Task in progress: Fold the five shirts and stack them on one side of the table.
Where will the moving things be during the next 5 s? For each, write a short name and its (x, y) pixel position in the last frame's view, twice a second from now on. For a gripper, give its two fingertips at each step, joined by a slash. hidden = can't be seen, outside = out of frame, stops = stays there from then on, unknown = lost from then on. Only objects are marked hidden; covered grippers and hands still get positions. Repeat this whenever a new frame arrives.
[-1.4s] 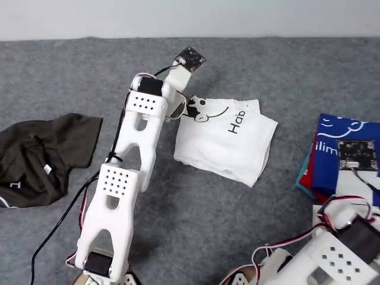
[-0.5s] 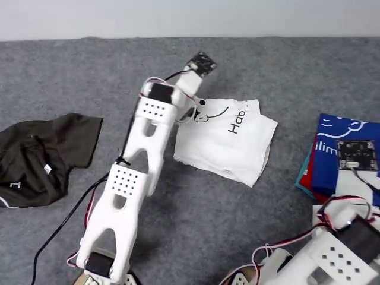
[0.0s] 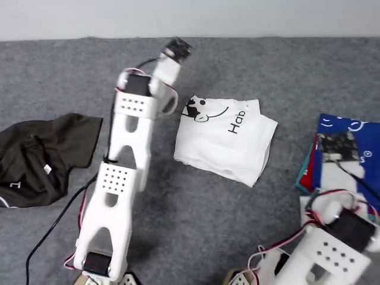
white printed shirt: (224, 137) (224, 137) (224, 137) (224, 136) (223, 134) (223, 132) (221, 126) (221, 126) (221, 126) (224, 129) (226, 131)
left gripper: (159, 114)/(156, 111) (120, 117)/(116, 114) (81, 120)/(77, 118) (58, 122)/(53, 120) (58, 122)/(53, 120) (58, 122)/(53, 120) (60, 126)/(55, 125) stops
right gripper: (313, 224)/(318, 224) (291, 187)/(300, 187) (269, 150)/(283, 149) (255, 126)/(269, 124) (253, 122)/(263, 119) (252, 117)/(257, 114) (250, 109)/(254, 106) (245, 109)/(260, 105) (248, 142)/(267, 132) (253, 149)/(264, 142) (256, 152)/(263, 148)

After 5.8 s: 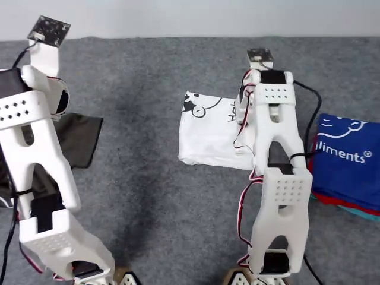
white printed shirt: (226, 131) (222, 132) (215, 148) (254, 148) (255, 140) (256, 131) (255, 129) (255, 129) (249, 129) stops
right gripper: (248, 137)/(268, 136) (239, 144)/(254, 144) (240, 159)/(246, 157) (283, 145)/(287, 142) (259, 139)/(266, 134) (235, 133)/(244, 126) (203, 153)/(211, 148) (228, 128)/(234, 123) (213, 130)/(218, 126) (230, 120)/(235, 116) (247, 109)/(252, 106)

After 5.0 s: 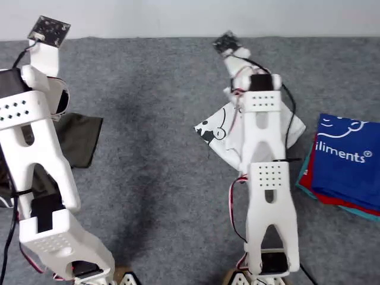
left gripper: (61, 129)/(56, 127) (61, 129)/(56, 127) (61, 129)/(56, 127) (61, 129)/(56, 127) (59, 131)/(55, 129) (59, 136)/(54, 134) (58, 140)/(53, 138) (59, 154)/(55, 152) stops
right gripper: (247, 109)/(252, 106) (217, 123)/(222, 120) (220, 121)/(224, 117) (252, 111)/(256, 107) (265, 116)/(270, 113) (287, 126)/(293, 124) (270, 115)/(276, 112) (259, 109)/(266, 106) (260, 107)/(272, 106) (259, 120)/(282, 128) (252, 138)/(272, 149)

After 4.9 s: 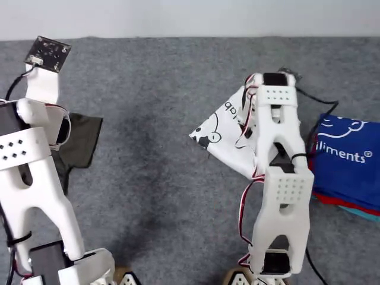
white printed shirt: (245, 131) (247, 127) (274, 119) (337, 105) (360, 135) (358, 151) (358, 154) (359, 157) (361, 157) stops
left gripper: (60, 156)/(55, 154) (60, 156)/(55, 154) (60, 156)/(55, 154) (60, 156)/(55, 154) (60, 156)/(55, 154) (60, 156)/(55, 154) (60, 156)/(55, 154) (61, 156)/(56, 154) (64, 155)/(59, 154) (66, 155)/(62, 153) (58, 165)/(51, 163)
right gripper: (251, 138)/(274, 151) (258, 138)/(264, 141) (283, 120)/(288, 122) (341, 116)/(346, 118) (368, 147)/(373, 149) (363, 158)/(371, 162) (350, 169)/(367, 175) (320, 176)/(335, 172) (338, 169)/(350, 169) (356, 163)/(365, 166) (353, 164)/(361, 167)

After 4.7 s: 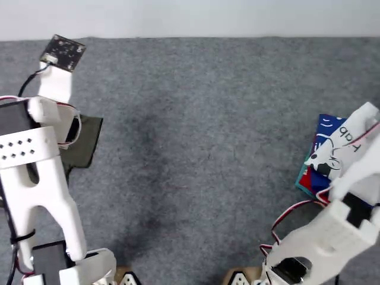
dark olive shirt: (37, 159) (37, 159) (37, 159) (37, 159) (36, 159) (35, 161) (33, 166) (31, 171) stops
left gripper: (68, 155)/(63, 153) (52, 171)/(44, 169) (38, 174)/(25, 171) (30, 165)/(18, 162) (20, 168)/(16, 166) (8, 170)/(4, 169) outside outside outside outside outside
right gripper: (363, 160)/(371, 164) (347, 167)/(354, 169) (331, 181)/(337, 182) (318, 200)/(324, 201) (315, 204)/(321, 206) (306, 198)/(312, 199) (279, 186)/(284, 186) (252, 175)/(257, 173) (235, 168)/(240, 165) (234, 171)/(238, 168) (232, 173)/(237, 170)

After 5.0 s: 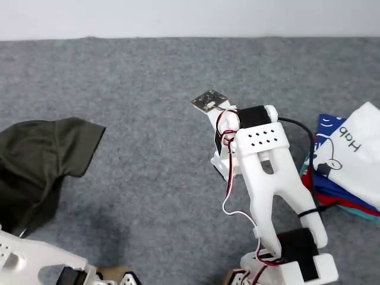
dark olive shirt: (30, 173) (30, 173) (30, 173) (30, 170) (32, 163) (37, 150) (55, 128) (70, 163) (74, 182) (71, 183) (68, 183)
left gripper: outside outside outside outside outside (9, 151)/(5, 150) (55, 77)/(50, 75) (36, 102)/(31, 100) (18, 169)/(13, 167) outside outside
right gripper: (232, 173)/(237, 170) (232, 174)/(237, 171) (233, 177)/(237, 174) (236, 177)/(241, 174) (244, 172)/(248, 169) (261, 165)/(266, 163) (278, 173)/(283, 172) (270, 169)/(275, 167) (202, 189)/(209, 183) (173, 186)/(183, 178) (145, 182)/(158, 173)

